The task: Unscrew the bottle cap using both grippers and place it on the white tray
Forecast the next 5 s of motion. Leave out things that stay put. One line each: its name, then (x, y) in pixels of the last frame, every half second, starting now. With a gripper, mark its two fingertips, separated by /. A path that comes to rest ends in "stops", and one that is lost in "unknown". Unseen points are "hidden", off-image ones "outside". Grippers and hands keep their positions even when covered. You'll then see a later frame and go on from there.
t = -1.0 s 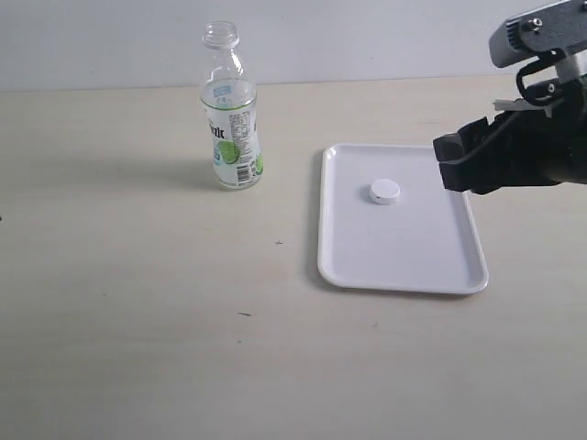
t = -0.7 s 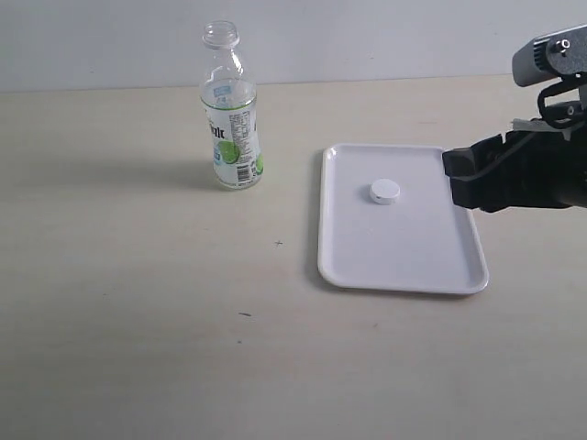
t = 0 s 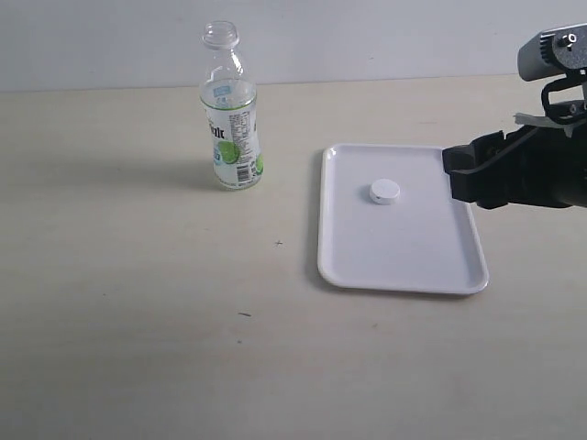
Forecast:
robot's right gripper: (440, 167)/(500, 153) (440, 166)/(500, 153) (440, 166)/(500, 153) (440, 166)/(500, 153) (440, 166)/(500, 153) (440, 167)/(500, 153) (555, 156)/outside outside outside outside outside

